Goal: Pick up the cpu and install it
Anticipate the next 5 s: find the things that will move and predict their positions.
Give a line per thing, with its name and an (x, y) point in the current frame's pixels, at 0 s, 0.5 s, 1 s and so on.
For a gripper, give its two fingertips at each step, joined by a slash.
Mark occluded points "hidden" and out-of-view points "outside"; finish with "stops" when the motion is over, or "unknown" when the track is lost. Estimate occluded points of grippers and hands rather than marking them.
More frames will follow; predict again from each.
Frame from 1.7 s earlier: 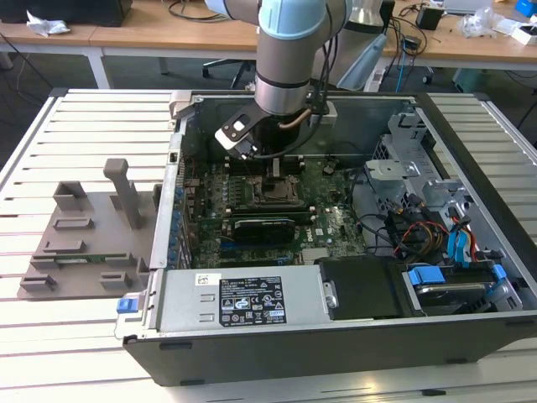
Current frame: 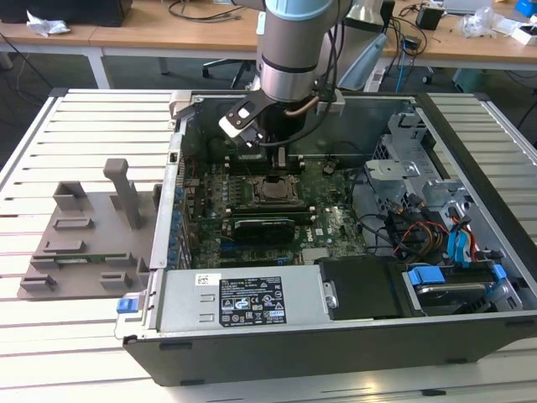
gripper: (272, 182)/(272, 182) (272, 179)/(272, 179) (272, 177)/(272, 177) (272, 174)/(272, 174) (273, 172)/(273, 172) (273, 170)/(273, 170) stops

